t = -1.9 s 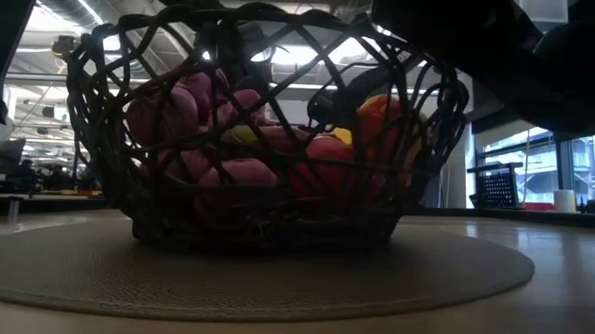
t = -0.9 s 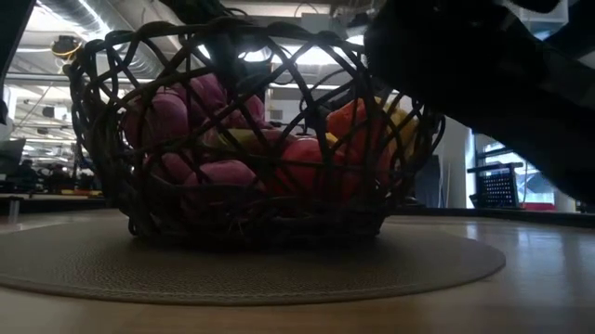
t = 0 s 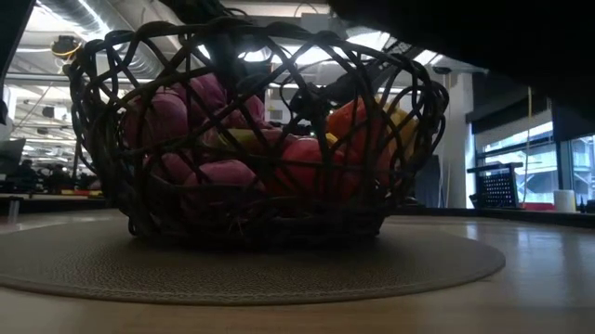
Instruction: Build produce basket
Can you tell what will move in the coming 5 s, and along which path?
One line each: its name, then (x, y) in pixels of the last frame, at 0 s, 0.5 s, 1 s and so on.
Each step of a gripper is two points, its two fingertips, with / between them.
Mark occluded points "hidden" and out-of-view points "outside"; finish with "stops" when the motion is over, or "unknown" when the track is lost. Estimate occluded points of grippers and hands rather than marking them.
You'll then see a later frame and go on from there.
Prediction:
left gripper: (245, 148)/(264, 146) (244, 148)/(263, 145) (244, 145)/(262, 142) (247, 139)/(266, 136) (260, 150)/(278, 146) (270, 167)/(290, 163) (271, 174)/(294, 171) (271, 177)/(297, 175) stops
right gripper: (284, 174)/(297, 177) (282, 174)/(296, 177) (279, 168)/(293, 171) (277, 141)/(291, 150) (291, 113)/(303, 127) stops

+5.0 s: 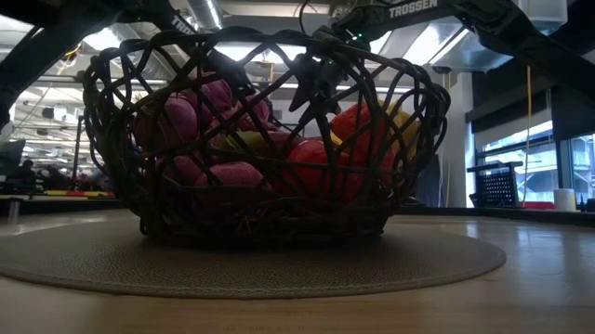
yellow lemon: hidden hidden hidden hidden hidden hidden hidden hidden (249, 47) (270, 81) (292, 114)
left gripper: (270, 180)/(296, 176) (269, 179)/(295, 176) (268, 180)/(294, 176) (268, 184)/(292, 180) (268, 187)/(289, 184) (268, 179)/(286, 176) (261, 147)/(277, 145) (250, 98)/(265, 98) (240, 48)/(254, 52) (263, 81)/(274, 84) (287, 113)/(294, 117)
right gripper: (289, 111)/(300, 125) (289, 111)/(300, 125) (287, 110)/(299, 123) (286, 109)/(297, 122) (286, 109)/(297, 122) (288, 103)/(298, 116) (297, 86)/(307, 96) (316, 63)/(327, 68) (335, 39)/(347, 39) (336, 34)/(349, 34) (338, 28)/(351, 30)

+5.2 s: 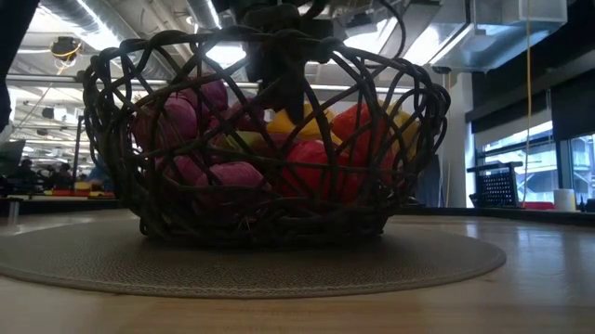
yellow lemon: (300, 127) (300, 129) (301, 128) (301, 128) (300, 128) (300, 129) (302, 132) (308, 137) stops
left gripper: (297, 126)/(302, 130) (297, 128)/(302, 132) (299, 128)/(304, 131) (299, 127)/(303, 131) (297, 128)/(302, 132) (296, 129)/(301, 132) (299, 125)/(300, 129) (294, 118)/(289, 121) (268, 129)/(272, 131) (241, 140)/(255, 141) (219, 154)/(241, 154)

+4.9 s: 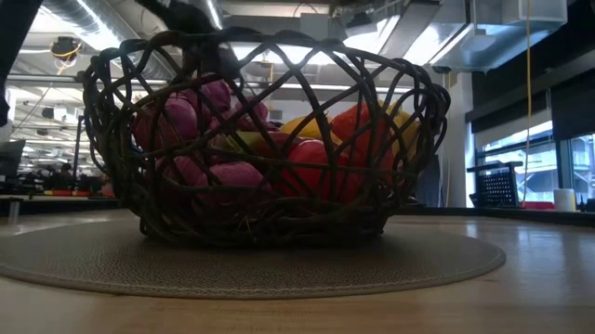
bunch of red grapes: hidden hidden hidden hidden hidden hidden hidden (233, 35) (238, 3) (249, 13) (258, 38)
left gripper: (220, 148)/(242, 148) (212, 174)/(236, 174) (206, 188)/(232, 188) (208, 193)/(229, 193) (209, 186)/(225, 186) (207, 167)/(221, 167) (201, 106)/(216, 106) (205, 48)/(219, 48) outside outside (216, 23)/(235, 26)

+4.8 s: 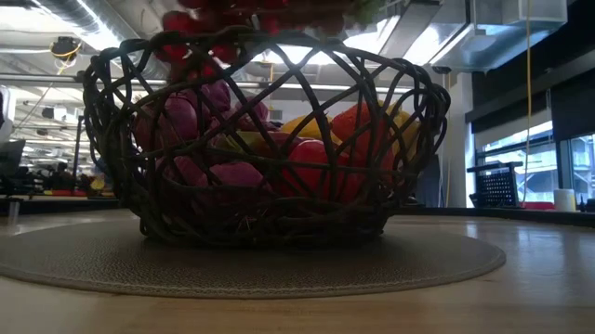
bunch of red grapes: (256, 19) (261, 66) (263, 84) (263, 94) (264, 104) stops
left gripper: (216, 2)/(234, 5) (217, 54)/(236, 58) (215, 69)/(235, 72) (213, 74)/(234, 77) (210, 79)/(232, 82) (199, 44)/(220, 41) (187, 44)/(209, 40) (179, 80)/(203, 77) (181, 120)/(204, 117) (191, 148)/(212, 145) (199, 162)/(218, 160)
right gripper: (332, 17)/(348, 26) (332, 17)/(348, 26) (332, 17)/(348, 26) (332, 17)/(348, 26) (332, 17)/(348, 26) (332, 17)/(348, 26) (334, 18)/(350, 27) (349, 52)/(365, 55) (338, 98)/(355, 101) (316, 133)/(332, 135) (297, 156)/(313, 159)

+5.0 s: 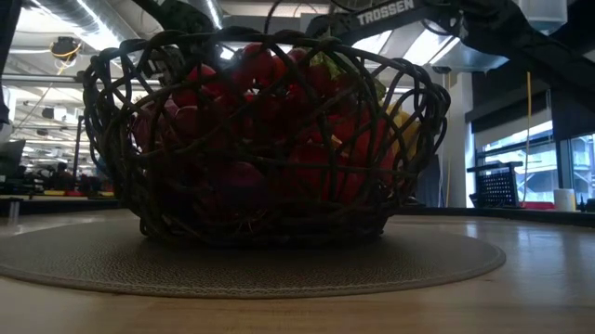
dark wicker basket: (265, 138) (257, 130) (248, 116) stops
round brown placemat: (247, 257) (247, 266) (270, 286) stops
bunch of red grapes: (264, 104) (253, 95) (209, 67) (205, 65) stops
left gripper: (199, 162)/(218, 160) (193, 160)/(214, 157) (172, 153)/(193, 150) (160, 126)/(183, 123) outside outside outside outside outside outside outside
right gripper: (297, 156)/(313, 159) (293, 154)/(309, 157) (284, 148)/(301, 151) (295, 118)/(314, 120) outside outside outside (432, 23)/(446, 28) (429, 51)/(443, 56) (426, 71)/(440, 77) (424, 87)/(438, 95)

